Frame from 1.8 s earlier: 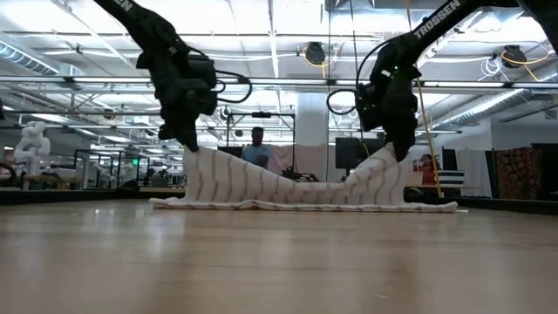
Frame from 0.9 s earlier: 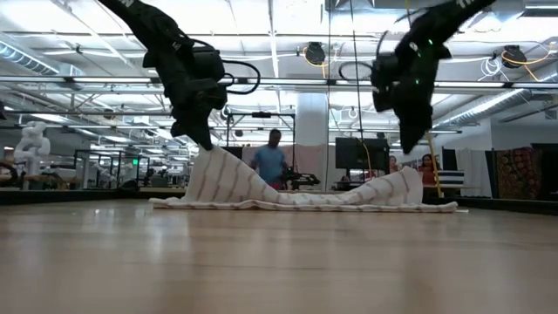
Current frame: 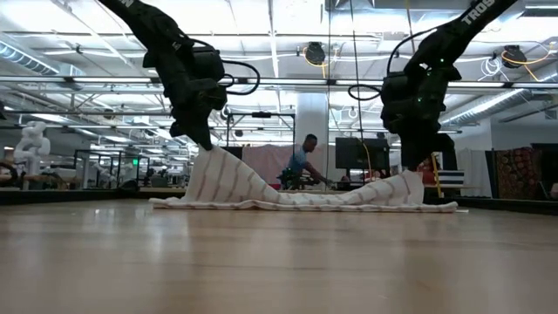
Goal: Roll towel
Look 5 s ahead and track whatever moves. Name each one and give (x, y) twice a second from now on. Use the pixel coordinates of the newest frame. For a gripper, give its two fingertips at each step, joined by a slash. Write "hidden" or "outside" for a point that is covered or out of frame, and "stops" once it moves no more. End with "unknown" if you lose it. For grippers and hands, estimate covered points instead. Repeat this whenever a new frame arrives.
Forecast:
white striped towel: (295, 197) (297, 196) (303, 191) (312, 173) (291, 177) (270, 180) (253, 183) (253, 183) (254, 183) (264, 171) (274, 159)
robot's left gripper: (207, 149)/(207, 149) (207, 149)/(207, 149) (208, 144)/(208, 144) (203, 130)/(204, 130) (204, 114)/(204, 114) (204, 113)/(204, 113) (204, 113)/(204, 113) (204, 113)/(204, 113) (204, 114)/(204, 114) (203, 97)/(203, 97) (189, 84)/(189, 83)
robot's right gripper: (404, 167)/(410, 170) (402, 178)/(412, 187) (384, 141)/(385, 143) (404, 115)/(405, 118) (414, 119)/(413, 125) (397, 152)/(389, 156) (397, 197)/(390, 200) (388, 199)/(381, 200) (384, 205)/(384, 205) (387, 155)/(387, 155) (393, 129)/(393, 129)

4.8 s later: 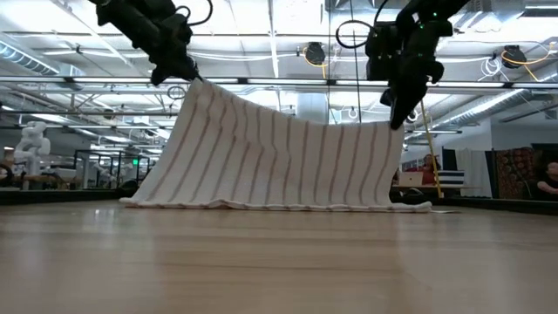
white striped towel: (273, 159) (275, 160) (272, 166) (278, 169) (285, 174) (286, 176) (282, 174) (279, 171) (278, 172) (279, 175) (279, 178)
robot's left gripper: (199, 81)/(199, 81) (185, 91)/(185, 91) (199, 100)/(199, 100) (199, 113)/(199, 113) (186, 134)/(186, 134) (187, 137)/(187, 137) (190, 135)/(190, 135) (206, 117)/(206, 117) (196, 117)/(196, 117) (189, 126)/(189, 126) (185, 131)/(185, 131)
robot's right gripper: (392, 130)/(392, 130) (397, 138)/(397, 138) (380, 144)/(380, 144) (386, 147)/(386, 147) (394, 151)/(394, 151) (408, 176)/(408, 176) (403, 178)/(403, 179) (388, 158)/(388, 158) (382, 144)/(382, 144) (394, 166)/(394, 166) (394, 177)/(394, 177)

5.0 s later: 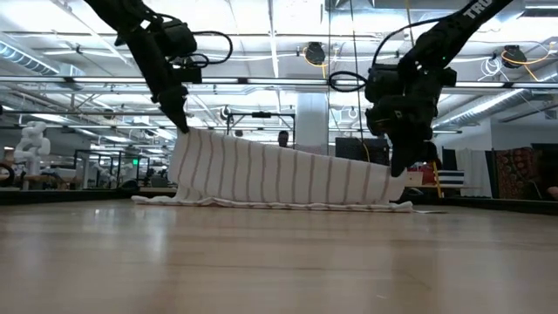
white striped towel: (279, 178) (282, 182) (279, 185) (275, 188) (273, 190) (271, 192) (269, 194) (277, 200) stops
robot's left gripper: (185, 131)/(185, 131) (185, 147)/(185, 147) (184, 147)/(184, 148) (184, 148)/(184, 148) (183, 149)/(183, 149) (183, 149)/(183, 149) (181, 149)/(182, 149) (156, 154)/(157, 151) (171, 161)/(177, 157) (162, 184)/(164, 183) (174, 194)/(174, 194)
robot's right gripper: (394, 177)/(394, 177) (403, 185)/(404, 185) (405, 180)/(406, 184) (406, 164)/(410, 174) (371, 139)/(375, 144) (368, 152)/(370, 154) (372, 165)/(373, 166) (370, 165)/(371, 166) (369, 163)/(370, 164) (374, 163)/(375, 164) (369, 161)/(370, 162)

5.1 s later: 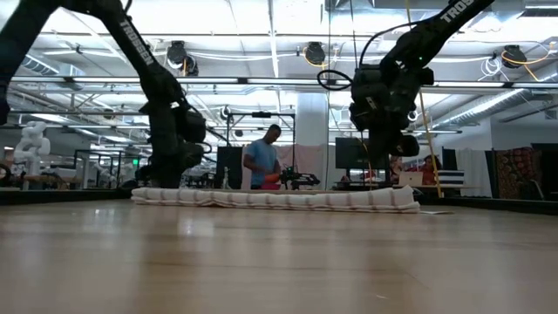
white striped towel: (276, 200) (269, 200) (267, 200) (262, 200) (262, 200) (251, 200) stops
robot's left gripper: (170, 202)/(170, 202) (190, 171)/(190, 171) (181, 203)/(181, 203) (194, 148)/(194, 148) (175, 191)/(175, 191) (164, 178)/(164, 177) (129, 204)/(129, 203) (179, 160)/(179, 160) (199, 144)/(200, 144) (219, 130)/(220, 130) (240, 122)/(240, 121)
robot's right gripper: (368, 161)/(369, 162) (364, 164)/(365, 165) (369, 165)/(370, 166) (370, 165)/(371, 166) (358, 159)/(359, 160) (358, 161)/(359, 162) (357, 164)/(358, 166) (352, 159)/(353, 160) (330, 149)/(331, 150) (341, 133)/(342, 134) (365, 183)/(366, 183)

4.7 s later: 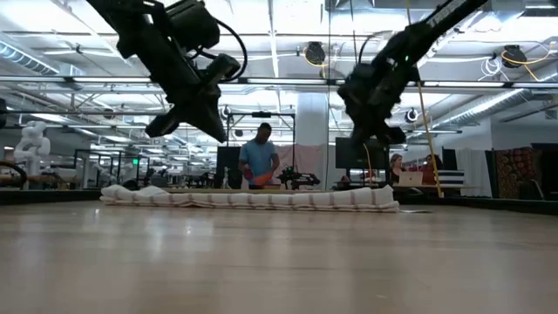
white striped towel: (251, 200) (251, 200) (253, 200) (272, 202) (276, 203) (276, 203) (277, 204) (279, 204) (289, 205) (306, 211) (320, 217)
robot's left gripper: (223, 140)/(224, 140) (240, 115)/(240, 114) (216, 130)/(217, 130) (171, 167)/(171, 167) (173, 167)/(173, 167) (170, 178)/(171, 178) (167, 175)/(168, 175) (176, 165)/(177, 165) (157, 164)/(157, 164) (121, 196)/(121, 196) (152, 210)/(152, 210)
robot's right gripper: (349, 146)/(350, 147) (365, 194)/(365, 194) (373, 209)/(374, 209) (402, 206)/(403, 206) (394, 163)/(395, 163) (367, 182)/(368, 183) (376, 219)/(378, 220) (379, 224)/(380, 224) (379, 226)/(381, 227) (370, 227)/(373, 228) (385, 228)/(390, 230)

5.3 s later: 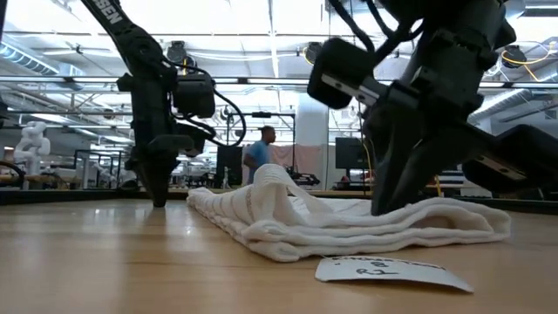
white striped towel: (330, 221) (330, 221) (338, 220) (340, 219) (340, 219) (340, 219) (333, 219) (316, 218) (308, 218) (286, 220) (263, 221)
robot's left gripper: (162, 214)/(162, 214) (183, 202)/(184, 202) (203, 202)/(203, 202) (254, 181)/(254, 181) (246, 133)/(246, 132) (259, 140)/(259, 140) (268, 204)/(268, 204) (241, 200)/(241, 199) (237, 158)/(238, 158) (226, 118)/(227, 117) (225, 118)/(225, 118)
robot's right gripper: (378, 216)/(382, 219) (349, 167)/(354, 171) (379, 133)/(383, 135) (361, 164)/(365, 167) (405, 106)/(408, 108) (382, 141)/(384, 142) (399, 154)/(400, 155) (410, 136)/(411, 137) (359, 119)/(360, 120) (341, 161)/(342, 163) (334, 227)/(336, 229)

